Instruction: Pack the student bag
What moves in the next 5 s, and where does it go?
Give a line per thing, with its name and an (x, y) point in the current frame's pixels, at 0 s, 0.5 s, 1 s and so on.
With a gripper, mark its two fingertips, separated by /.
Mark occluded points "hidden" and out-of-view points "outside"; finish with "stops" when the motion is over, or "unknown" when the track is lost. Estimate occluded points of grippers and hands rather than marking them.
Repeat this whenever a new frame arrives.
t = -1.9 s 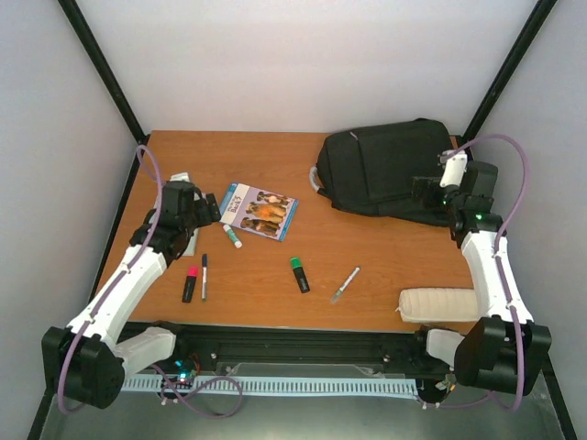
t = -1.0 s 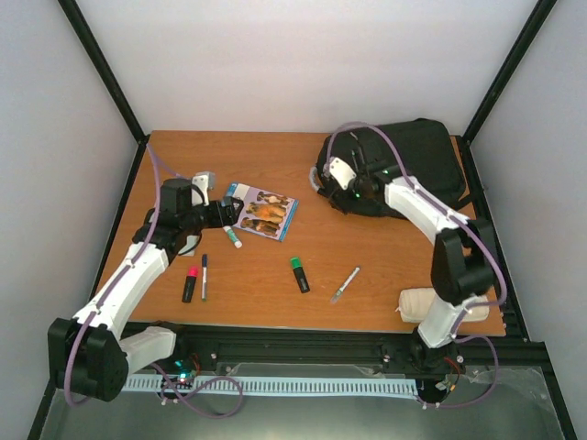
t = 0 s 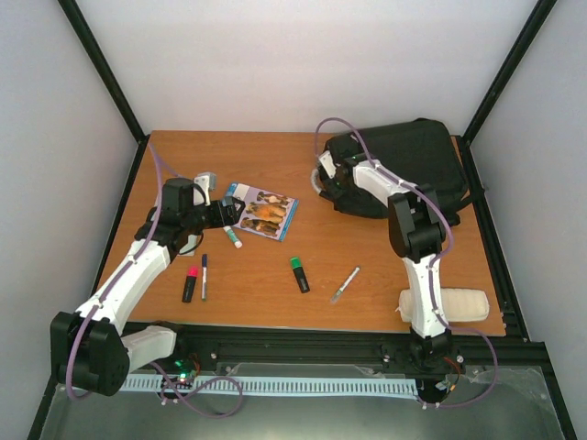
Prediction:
black backpack: (393, 170) (393, 189) (390, 193) (390, 193) (389, 193) (383, 191) (375, 190) (372, 191) stops
robot's left gripper: (219, 208)/(244, 204) (222, 209)/(245, 205) (244, 197)/(269, 192) (277, 184)/(303, 178) (300, 179)/(324, 174) (314, 188)/(337, 186) (304, 210)/(327, 208) (317, 234)/(341, 237) (311, 237)/(337, 242) (286, 222)/(317, 231) (252, 220)/(285, 228)
robot's right gripper: (334, 189)/(337, 187) (345, 219)/(345, 218) (353, 216)/(365, 203) (431, 213)/(460, 221) (429, 228)/(457, 237) (409, 222)/(436, 225) (398, 204)/(426, 204) (395, 202)/(423, 201) (399, 198)/(428, 199) (390, 180)/(420, 174) (347, 198)/(370, 184)

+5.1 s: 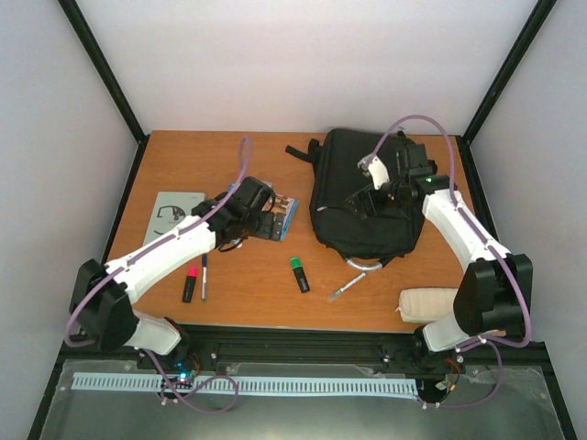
green and white glue stick: (233, 236) (233, 236) (233, 236) (231, 237) (218, 242) (207, 245) (211, 243) (207, 246) (213, 243) (219, 241) (227, 237)
robot's left gripper: (245, 217)/(279, 224) (235, 218)/(268, 214) (243, 225)/(273, 214) (240, 226)/(267, 211) (223, 240)/(250, 223) (218, 234)/(242, 215) (220, 232)/(242, 211) (213, 237)/(234, 215) (222, 230)/(238, 212) (229, 221)/(242, 204) (240, 219)/(249, 207)
robot's right gripper: (342, 207)/(363, 192) (339, 228)/(356, 210) (338, 228)/(355, 209) (338, 230)/(354, 210) (338, 230)/(354, 212) (338, 231)/(354, 212) (320, 199)/(331, 188) (286, 197)/(293, 191) (287, 203)/(293, 199) stops

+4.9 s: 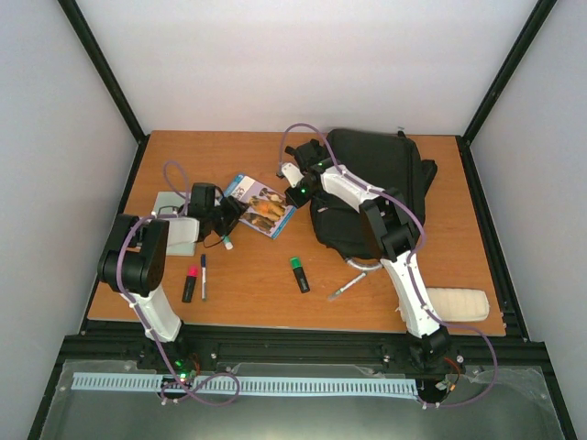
dog picture book: (258, 206) (256, 204) (253, 204) (249, 208) (233, 214) (205, 208) (206, 209) (214, 203) (226, 191) (245, 180) (281, 173)
green and white glue stick: (225, 238) (240, 231) hidden hidden hidden (202, 241) (210, 242) (215, 242) stops
robot's left gripper: (239, 220)/(248, 206) (246, 214)/(250, 208) (246, 210)/(246, 210) (240, 213)/(240, 212) (222, 217)/(222, 217) (196, 206)/(196, 206) (197, 209)/(197, 209) (203, 208)/(204, 208) (201, 196)/(201, 196) (237, 187)/(237, 187) (270, 180)/(270, 180)
robot's right gripper: (287, 205)/(291, 202) (285, 210)/(288, 207) (281, 214)/(285, 212) (277, 220)/(284, 213) (277, 223)/(286, 214) (276, 225)/(285, 216) (276, 225)/(285, 216) (275, 225)/(285, 217) (271, 229)/(280, 220) (328, 169)/(345, 156) (350, 191)/(364, 173)

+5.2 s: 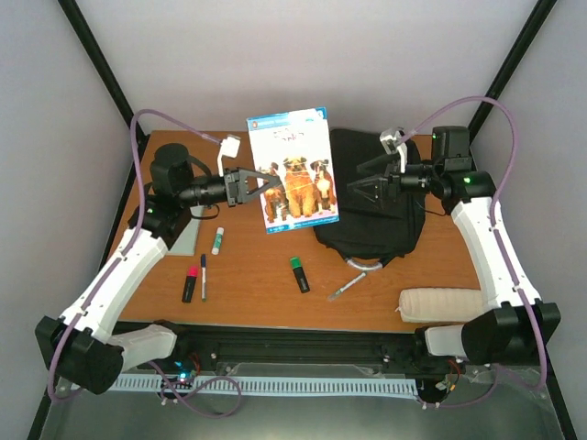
black backpack: (369, 193) (369, 193) (369, 193) (369, 193) (369, 193) (369, 193) (369, 193) (369, 193) (369, 193) (350, 192) (315, 191)
dog picture book: (293, 170) (314, 170) (320, 161) (324, 163) (327, 165) (332, 165) (370, 169) (413, 179) (413, 187) stops
robot's left gripper: (276, 181)/(276, 181) (295, 178)/(295, 178) (300, 169)/(300, 169) (305, 170)/(305, 170) (306, 170)/(306, 170) (306, 170)/(306, 170) (305, 170)/(316, 169) (301, 194)/(317, 188) (316, 194)/(325, 191) (307, 194)/(307, 194) (261, 195)/(261, 195)
robot's right gripper: (349, 188)/(358, 170) (338, 192)/(337, 175) (334, 187)/(332, 173) (339, 195)/(333, 184) (336, 184)/(336, 179) (338, 174)/(338, 174) (376, 165)/(376, 165) (416, 194)/(416, 194) stops

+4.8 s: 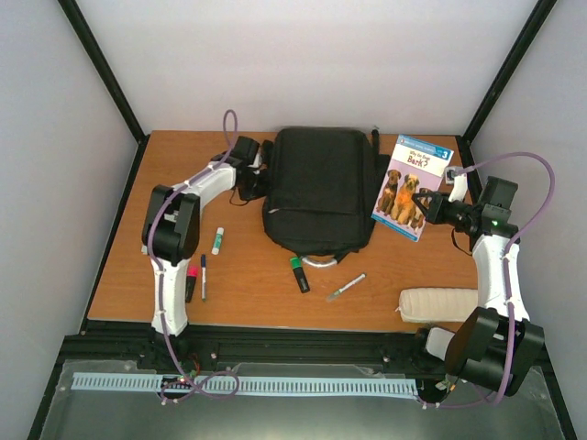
black backpack: (320, 191) (315, 191) (315, 191) (315, 190) (315, 190) (315, 190) (320, 184) (324, 179) stops
dog picture book: (413, 188) (413, 188) (413, 188) (413, 188) (413, 189) (414, 190) (417, 178) (392, 203) (368, 226) (351, 239) (336, 230)
robot's left gripper: (269, 194)/(269, 194) (253, 200)/(262, 196) (253, 206)/(271, 206) (289, 232)/(307, 249) (293, 235)/(306, 254) (301, 233)/(303, 236) (313, 204)/(313, 204) (318, 174)/(318, 174) (316, 174)/(316, 174) stops
robot's right gripper: (414, 196)/(415, 196) (414, 196)/(414, 196) (415, 196)/(415, 196) (416, 196)/(416, 196) (415, 197)/(415, 197) (415, 197)/(415, 197) (425, 179)/(425, 179) (396, 211)/(396, 211) (377, 237)/(377, 237) (359, 240)/(360, 241) (344, 229)/(344, 230)

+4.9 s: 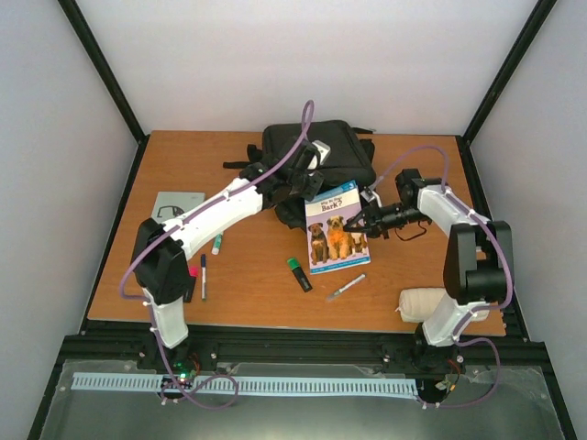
black backpack: (321, 175) (320, 177) (322, 177) (317, 178) (317, 180) (318, 181) (320, 182) (320, 182) (314, 180) stops
dog picture book: (336, 228) (335, 236) (334, 227) (336, 227) (339, 229) (340, 230) (341, 230) (339, 226) (333, 214) (330, 208) (327, 204)
robot's left gripper: (314, 177)/(314, 177) (314, 178)/(314, 178) (319, 183)/(319, 183) (319, 185)/(319, 185) (319, 190)/(319, 190) (320, 191)/(320, 191) (320, 191)/(320, 191) (323, 191)/(323, 191) (324, 193)/(324, 193) (323, 192)/(323, 192) (323, 188)/(323, 188)
robot's right gripper: (344, 229)/(344, 230) (343, 237)/(343, 237) (342, 226)/(342, 226) (339, 224)/(348, 234) (356, 228)/(372, 227) (350, 263)/(356, 244) (360, 264)/(362, 242) (359, 253)/(359, 241) (350, 237)/(349, 236) (351, 226)/(351, 225) (345, 212)/(345, 212)

